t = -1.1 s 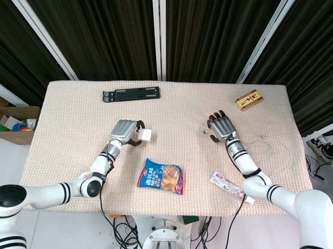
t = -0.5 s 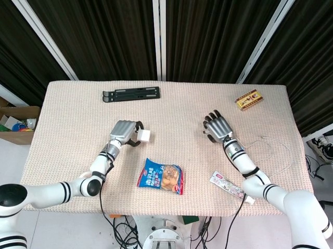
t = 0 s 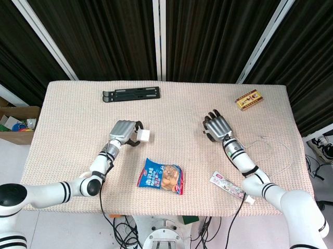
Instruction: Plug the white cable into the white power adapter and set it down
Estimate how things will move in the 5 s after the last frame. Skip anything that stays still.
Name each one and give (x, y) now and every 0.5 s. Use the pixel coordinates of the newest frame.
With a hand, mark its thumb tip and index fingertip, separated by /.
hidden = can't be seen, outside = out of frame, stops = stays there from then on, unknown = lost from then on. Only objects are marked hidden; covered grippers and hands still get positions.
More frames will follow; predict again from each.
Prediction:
white power adapter: (143, 135) (142, 134) (143, 130) (148, 128) (154, 127) (157, 127) stops
white cable: (259, 154) (258, 153) (257, 153) (253, 153) (247, 154) (243, 154) stops
left robot hand: (139, 142)/(143, 129) (139, 140)/(142, 127) (140, 136)/(142, 123) (145, 135)/(147, 121) (150, 134)/(153, 120) (153, 134)/(156, 120) stops
right robot hand: (207, 134)/(206, 129) (206, 131)/(205, 127) (203, 130)/(202, 126) (195, 131)/(194, 126) (180, 131)/(178, 126) (171, 131)/(170, 126) (170, 131)/(168, 125) (169, 131)/(167, 125) (167, 130)/(166, 125) (167, 131)/(166, 125) (172, 136)/(166, 115)

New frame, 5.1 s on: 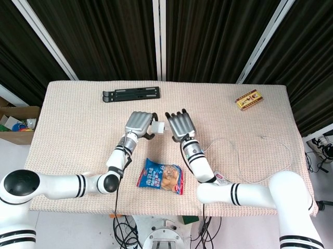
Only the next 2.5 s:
white power adapter: (158, 127) (159, 128) (160, 129) (159, 129) (156, 129) (149, 128)
left robot hand: (154, 134)/(157, 120) (155, 135)/(158, 121) (156, 136)/(159, 122) (155, 136)/(158, 122) (152, 135)/(156, 121) (146, 134)/(152, 115)
right robot hand: (173, 137)/(166, 114) (172, 133)/(170, 122) (171, 133)/(169, 126) (172, 136)/(168, 122) (180, 143)/(173, 112) (206, 142)/(204, 109)

